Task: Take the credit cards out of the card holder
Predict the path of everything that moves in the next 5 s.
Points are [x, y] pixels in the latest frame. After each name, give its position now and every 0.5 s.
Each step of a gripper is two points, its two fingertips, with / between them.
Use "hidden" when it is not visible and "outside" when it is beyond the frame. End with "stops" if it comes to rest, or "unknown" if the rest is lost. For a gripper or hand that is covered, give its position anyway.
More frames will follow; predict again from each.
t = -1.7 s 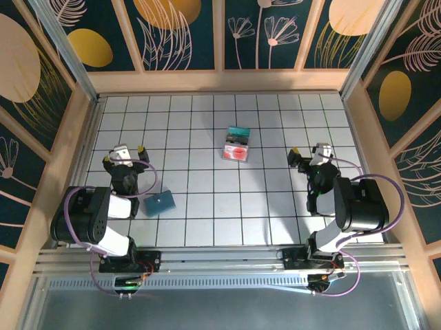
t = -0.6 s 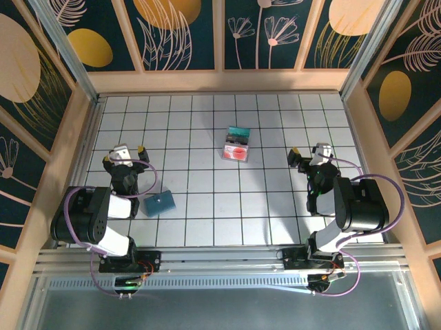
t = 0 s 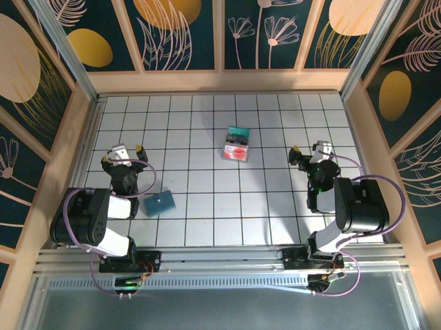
blue card holder: [159, 204] [159, 204] [159, 204] [159, 204] [159, 204] hidden hidden hidden [167, 195] [172, 191] [173, 189]
robot's left gripper: [111, 154]/[136, 147] [110, 145]/[134, 138] [105, 147]/[127, 133] [129, 170]/[146, 153] [153, 194]/[172, 179] [154, 216]/[172, 199] [153, 219]/[166, 205] [153, 205]/[163, 194] [156, 200]/[172, 190] [159, 196]/[181, 185] [158, 190]/[179, 180]
robot's right gripper: [296, 147]/[319, 148] [300, 140]/[323, 143] [297, 135]/[321, 139] [299, 130]/[322, 137] [299, 134]/[321, 143] [300, 136]/[322, 145] [301, 135]/[323, 145] [301, 135]/[323, 145] [300, 135]/[322, 145] [297, 135]/[319, 145] [288, 138]/[310, 146]

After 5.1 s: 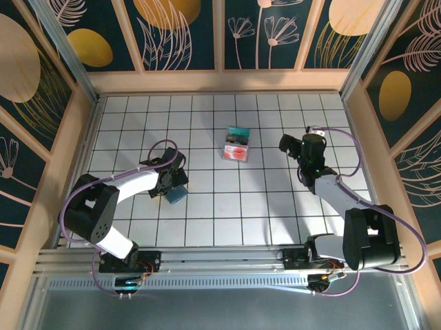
blue card holder: [173, 189] [178, 185] [184, 180] [187, 176] [191, 172] [194, 168] [199, 164] [218, 146] [224, 135] [222, 134] [221, 133]
robot's left gripper: [157, 189]/[179, 180] [162, 185]/[177, 179] [175, 179]/[188, 172] [184, 167]/[196, 160] [188, 165]/[199, 158] [189, 164]/[201, 157] [186, 156]/[204, 145] [176, 146]/[193, 137] [206, 141]/[213, 141] [212, 141]/[217, 142] [216, 141]/[218, 142]
robot's right gripper: [287, 138]/[309, 146] [285, 139]/[307, 147] [246, 147]/[264, 151] [210, 171]/[223, 170] [199, 169]/[209, 167] [198, 169]/[203, 168] [206, 164]/[206, 164] [222, 150]/[223, 150] [230, 139]/[230, 139] [228, 138]/[229, 138] [225, 137]/[226, 137]

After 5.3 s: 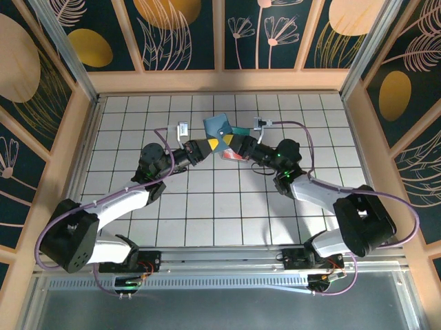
blue card holder: [220, 133] [219, 142] [221, 148] [221, 148] [220, 149] stops
robot's left gripper: [215, 141]/[216, 141] [214, 148]/[215, 149] [217, 154]/[217, 154] [217, 154]/[217, 154] [215, 156]/[216, 156] [213, 155]/[214, 155] [213, 155]/[214, 155] [213, 155]/[213, 155] [212, 154]/[213, 155] [211, 153]/[212, 153] [213, 156]/[214, 157]
robot's right gripper: [225, 137]/[225, 137] [229, 138]/[238, 139] [223, 145]/[229, 145] [221, 146]/[228, 146] [219, 148]/[226, 148] [219, 148]/[224, 148] [221, 147]/[222, 147] [221, 148]/[222, 148] [226, 146]/[226, 147] [230, 144]/[234, 145] [233, 142]/[242, 143]

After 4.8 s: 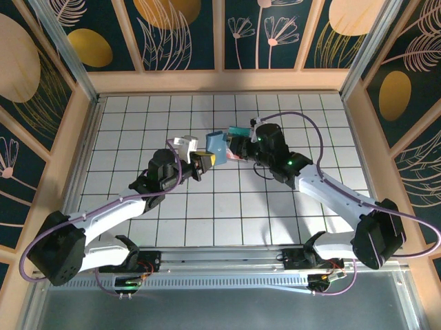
blue card holder: [216, 148] [220, 151] [222, 155] [222, 156] [221, 156] [220, 154] stops
robot's right gripper: [232, 142]/[239, 143] [234, 141]/[244, 142] [234, 139]/[250, 136] [223, 145]/[239, 140] [226, 144]/[245, 139] [226, 147]/[246, 141] [225, 154]/[240, 151] [234, 148]/[244, 146] [236, 155]/[240, 152] [234, 156]/[236, 153] [233, 153]/[233, 153]

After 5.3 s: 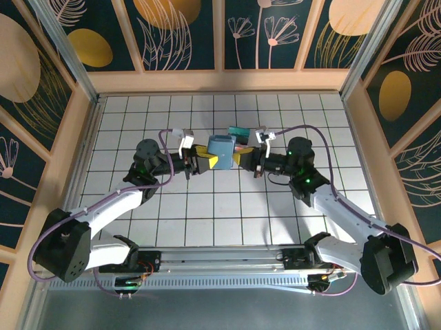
blue card holder: [221, 152] [222, 151] [221, 148] [220, 145] [220, 145] [218, 144] [219, 143] [220, 143] stops
robot's left gripper: [215, 153]/[217, 157] [217, 147]/[223, 159] [216, 145]/[224, 154] [220, 146]/[230, 154] [217, 145]/[227, 150] [218, 145]/[225, 149] [217, 145]/[225, 149] [217, 144]/[225, 149] [217, 144]/[224, 148] [220, 145]/[222, 146] [218, 142]/[219, 143]
robot's right gripper: [233, 156]/[233, 155] [234, 155]/[234, 155] [233, 151]/[233, 151] [232, 150]/[232, 150] [232, 150]/[233, 149] [233, 149]/[233, 148] [233, 148]/[233, 148] [232, 147]/[232, 147] [230, 148]/[231, 147] [226, 151]/[229, 149] [226, 148]/[236, 144]

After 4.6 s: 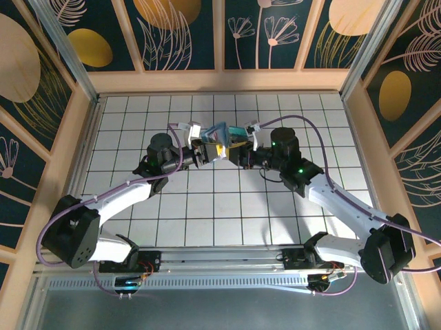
blue card holder: [216, 141] [220, 140] [224, 142] [223, 142] [223, 142] [224, 143] [225, 146] [224, 152] [225, 161] [228, 169] [232, 177]
robot's left gripper: [220, 145]/[222, 146] [218, 142]/[219, 143] [219, 145]/[221, 147] [217, 144]/[223, 149] [211, 142]/[218, 145] [215, 144]/[217, 145] [213, 146]/[214, 146] [213, 153]/[213, 153] [211, 163]/[212, 163] [216, 169]/[216, 169] [221, 177]/[222, 177]
robot's right gripper: [226, 151]/[229, 149] [226, 148]/[238, 143] [229, 142]/[238, 140] [235, 141]/[236, 141] [235, 146]/[236, 146] [236, 147]/[237, 147] [236, 145]/[243, 144] [238, 137]/[247, 136] [223, 152]/[229, 151] [230, 166]/[233, 167] [237, 175]/[239, 175]

